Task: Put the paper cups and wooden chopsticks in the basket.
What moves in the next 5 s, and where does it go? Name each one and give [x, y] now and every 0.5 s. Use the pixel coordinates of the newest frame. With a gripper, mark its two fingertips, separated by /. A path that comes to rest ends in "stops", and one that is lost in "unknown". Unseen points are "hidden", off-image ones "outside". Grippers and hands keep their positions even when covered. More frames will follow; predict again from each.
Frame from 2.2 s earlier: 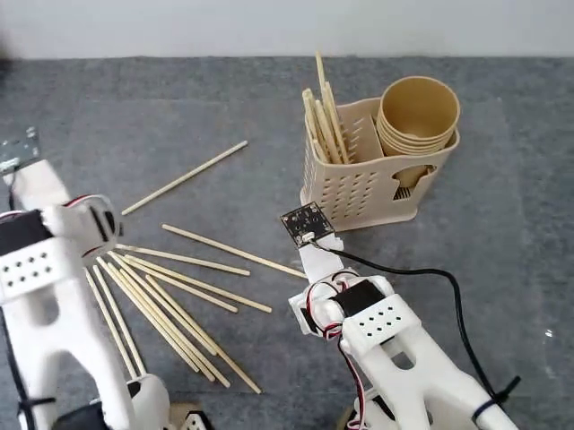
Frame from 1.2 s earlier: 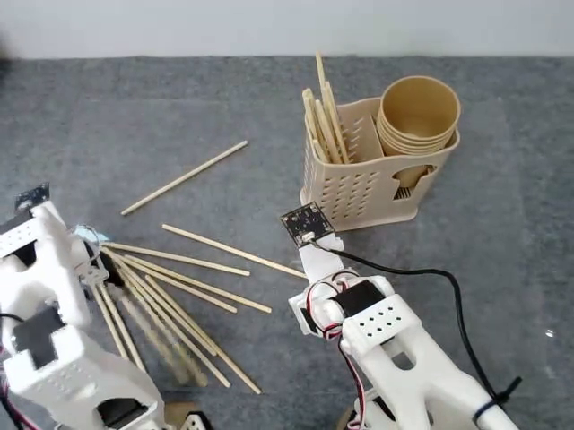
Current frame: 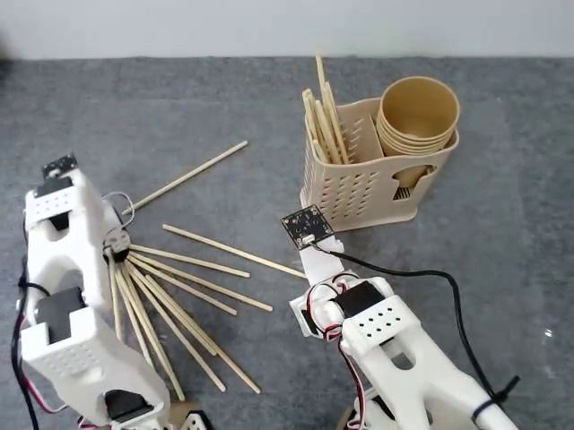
wooden chopstick: [131, 310] [124, 265] [141, 201] [191, 133] [254, 84] [296, 73] [317, 91] [324, 128] [328, 151] stops
wooden chopstick: [115, 297] [106, 271] [119, 226] [137, 222] hidden [120, 217] stops
left gripper: [108, 263]/[121, 260] [91, 216]/[103, 213] [106, 151]/[117, 147] [151, 78]/[161, 73] [210, 15]/[220, 12] [259, 4]/[270, 3] [280, 10]/[304, 9] [282, 26]/[326, 25] [255, 54]/[308, 52] [185, 99]/[229, 96] [115, 145]/[151, 140]

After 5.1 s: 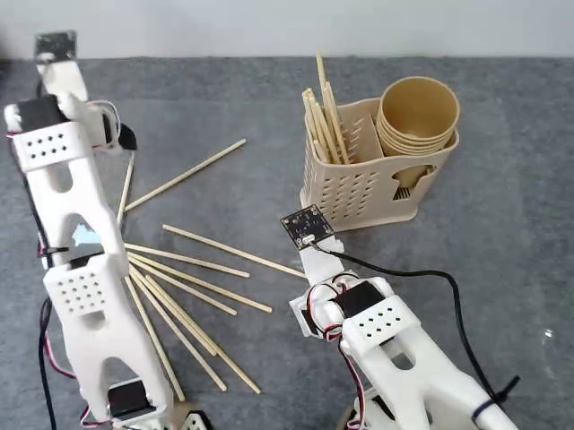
wooden chopstick: [120, 217] [120, 217] [110, 219] [101, 213] [95, 195] [114, 168] [190, 122] [273, 78] [310, 75] [314, 97] [325, 135]
left gripper: [100, 154]/[135, 149] [111, 178]/[145, 176] [112, 187]/[129, 185] [104, 176]/[119, 175] [96, 147]/[111, 147] [110, 107]/[123, 106] [170, 46]/[183, 45] [246, 1]/[259, 0] [288, 3]/[300, 2] [270, 19]/[288, 16] [225, 52]/[258, 44]

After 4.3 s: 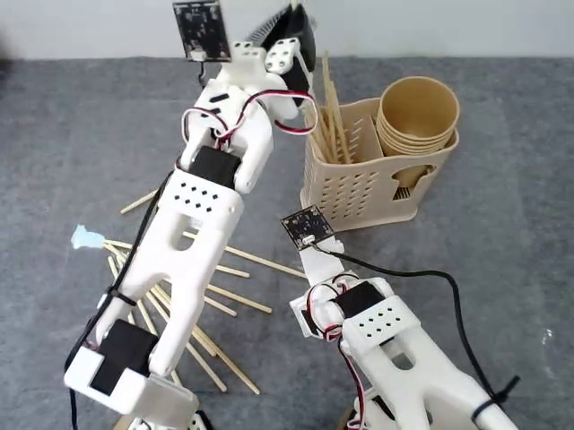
wooden chopstick: [309, 82] [321, 120] [330, 150] stops
wooden chopstick: [170, 279] [170, 279] [170, 279] [170, 279] [170, 279] [170, 279] [170, 283] [165, 298] [150, 301] [169, 249] [198, 171]
wooden chopstick: [177, 258] [177, 258] [177, 258] [177, 258] [177, 258] [177, 258] [174, 261] [162, 276] [160, 281] [181, 245] [185, 244]
wooden chopstick: [200, 281] [200, 281] [200, 281] [200, 281] [200, 281] [200, 281] [197, 285] [182, 306] [177, 319] [183, 311] [183, 310]
wooden chopstick: [162, 303] [162, 303] [162, 303] [162, 303] [162, 303] [162, 303] [162, 303] [163, 304] [163, 302] [168, 279] [170, 273]
wooden chopstick: [203, 334] [203, 334] [203, 334] [203, 334] [203, 334] [203, 334] [202, 335] [196, 341] [187, 355] [204, 364] [209, 365]
wooden chopstick: [174, 329] [174, 329] [174, 329] [174, 329] [174, 329] [174, 329] [174, 329] [176, 329] [169, 335] stops
wooden chopstick: [152, 329] [152, 329] [152, 329] [152, 329] [152, 329] [152, 329] [153, 327] [162, 317] [151, 327] [144, 333] [143, 334]
left gripper: [289, 6]/[300, 4] [243, 39]/[270, 33] [177, 81]/[216, 71] [90, 171]/[123, 157] [86, 237]/[124, 217] [104, 268]/[146, 247] [110, 269]/[147, 250] [119, 258]/[141, 249] [127, 258]/[144, 250] [128, 201]/[142, 195] [139, 108]/[152, 102]

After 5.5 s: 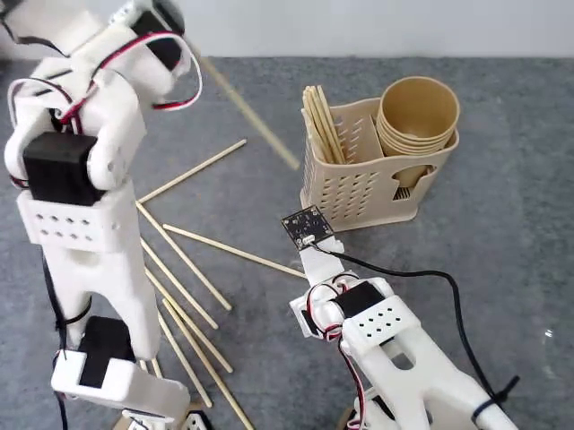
wooden chopstick: [228, 90] [270, 115] [312, 140] [328, 150] stops
wooden chopstick: [182, 254] [182, 254] [182, 254] [182, 254] [182, 254] [182, 254] [171, 259] [181, 225] [196, 180] [244, 87] [297, 84]
wooden chopstick: [181, 312] [181, 312] [181, 312] [181, 312] [181, 312] [181, 312] [180, 312] [176, 316] [171, 320] stops
left gripper: [152, 11]/[167, 3] [188, 6]/[217, 2] [223, 2]/[267, 0] [195, 59]/[239, 54] [125, 158]/[159, 145] [123, 220]/[153, 207] [131, 219]/[149, 214] [142, 178]/[155, 173] [154, 129]/[166, 123] [184, 26]/[194, 23] [246, 1]/[258, 0]

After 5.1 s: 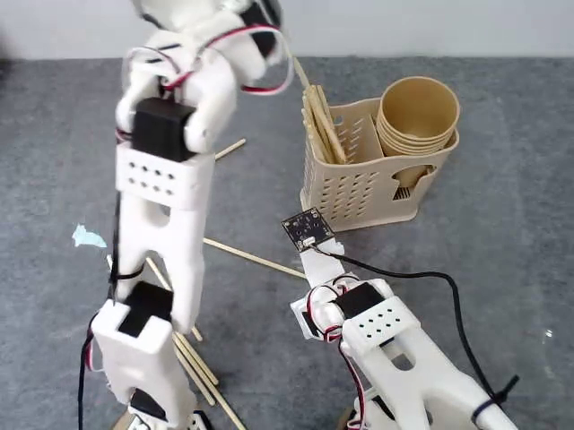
wooden chopstick: [307, 88] [325, 140] [329, 150] [329, 150] [329, 150] [329, 150] [329, 150] [329, 150] [329, 150] hidden hidden
wooden chopstick: [235, 252] [235, 252] [235, 252] [235, 252] [235, 252] [235, 252] [235, 252] [235, 253] [240, 249] [262, 211] [285, 172]
left gripper: [260, 0]/[273, 0] [245, 0]/[289, 0] [157, 64]/[202, 54] [73, 159]/[86, 157] [69, 267]/[80, 262] [91, 306]/[101, 301] [105, 327]/[115, 321] stops
right gripper: [312, 296]/[323, 290] [312, 296]/[323, 290] [312, 296]/[323, 290] [312, 295]/[323, 290] [301, 287]/[312, 281] [255, 260]/[266, 253] [205, 245]/[222, 231] [193, 244]/[210, 229] [204, 229]/[213, 221] [224, 176]/[235, 169] [245, 124]/[257, 116]

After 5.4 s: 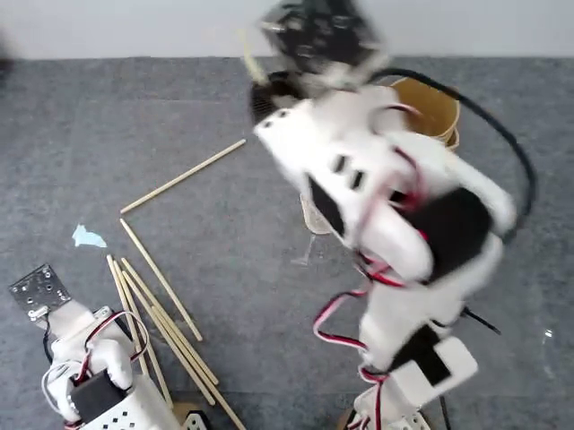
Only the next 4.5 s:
wooden chopstick: [303, 142] [358, 128] [373, 151] [369, 150] [360, 119] hidden hidden [342, 145] stops
left gripper: [108, 329]/[117, 323] [108, 329]/[117, 323] [108, 329]/[117, 323] [108, 329]/[117, 323] [108, 329]/[117, 323] [108, 329]/[117, 323] [108, 329]/[117, 323] [100, 334]/[110, 329] [81, 348]/[90, 341] [81, 348]/[90, 340]
right gripper: [261, 82]/[274, 73] [333, 43]/[348, 38] [354, 79]/[368, 76] [356, 96]/[369, 93] [347, 68]/[363, 65] [338, 62]/[360, 56] [328, 56]/[356, 47] [269, 122]/[298, 109] [193, 242]/[221, 221] [154, 274]/[178, 252]

